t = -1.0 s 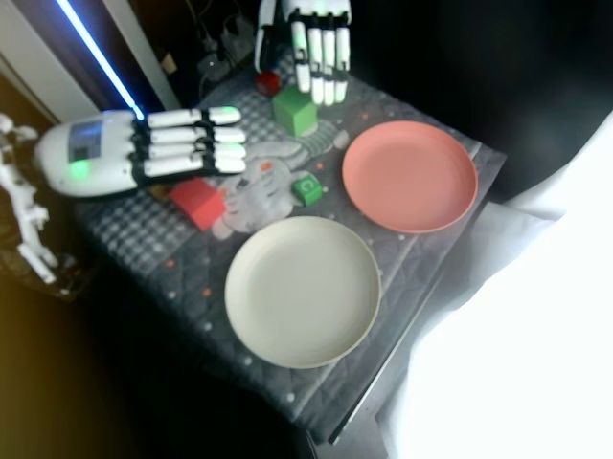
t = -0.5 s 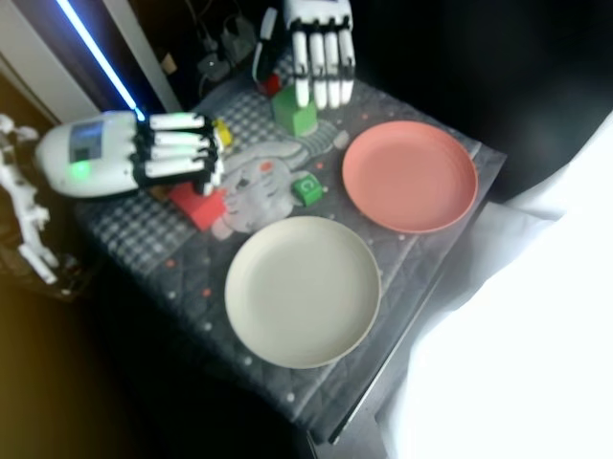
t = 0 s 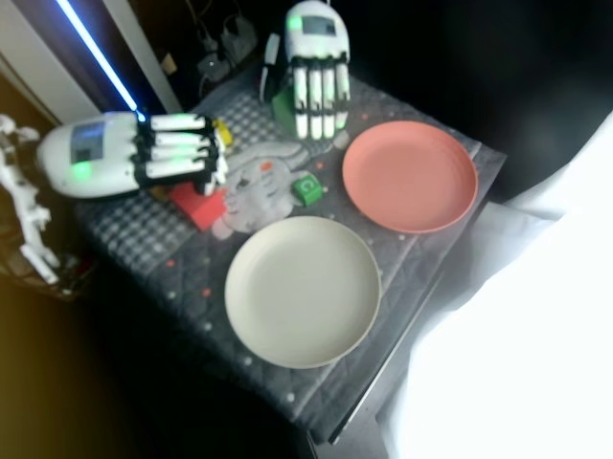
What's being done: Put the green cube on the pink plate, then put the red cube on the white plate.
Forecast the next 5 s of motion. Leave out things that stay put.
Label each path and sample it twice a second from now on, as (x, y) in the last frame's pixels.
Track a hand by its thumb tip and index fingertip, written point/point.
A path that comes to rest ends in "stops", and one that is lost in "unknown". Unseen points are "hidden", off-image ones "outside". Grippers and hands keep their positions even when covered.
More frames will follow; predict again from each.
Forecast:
large green cube: (295, 111) (296, 111) (325, 93) (372, 108) (396, 135) (386, 160) (380, 166) stops
left robot hand: (191, 140)/(222, 148) (191, 140)/(222, 148) (192, 141)/(225, 148) (197, 142)/(229, 149) (201, 143)/(233, 149) (202, 143)/(235, 148) (204, 148)/(238, 150) (207, 163)/(242, 167) (208, 173)/(240, 177) (206, 173)/(235, 176) (204, 174)/(230, 176)
right robot hand: (262, 101)/(302, 137) (278, 99)/(301, 135) (303, 83)/(338, 113) (347, 110)/(391, 131) (370, 140)/(415, 161) (350, 148)/(432, 176) (327, 114)/(430, 131) (319, 90)/(415, 89) (319, 87)/(409, 80) stops

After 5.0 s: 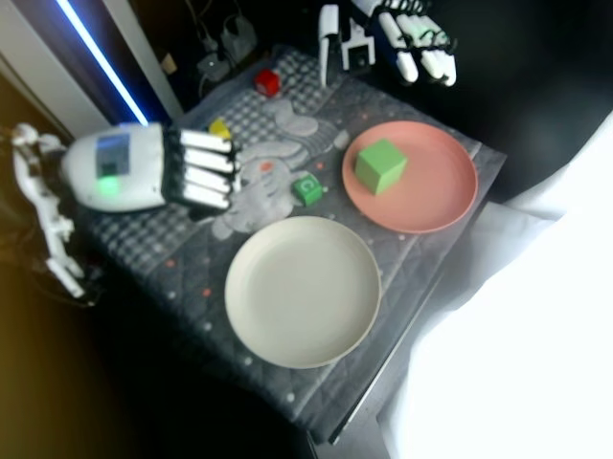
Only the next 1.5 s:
left robot hand: (204, 174)/(230, 176) (242, 197)/(276, 198) (281, 220)/(323, 220) (311, 239)/(360, 238)
right robot hand: (323, 87)/(411, 80) (321, 84)/(409, 76) (320, 80)/(407, 71) (319, 77)/(405, 68)

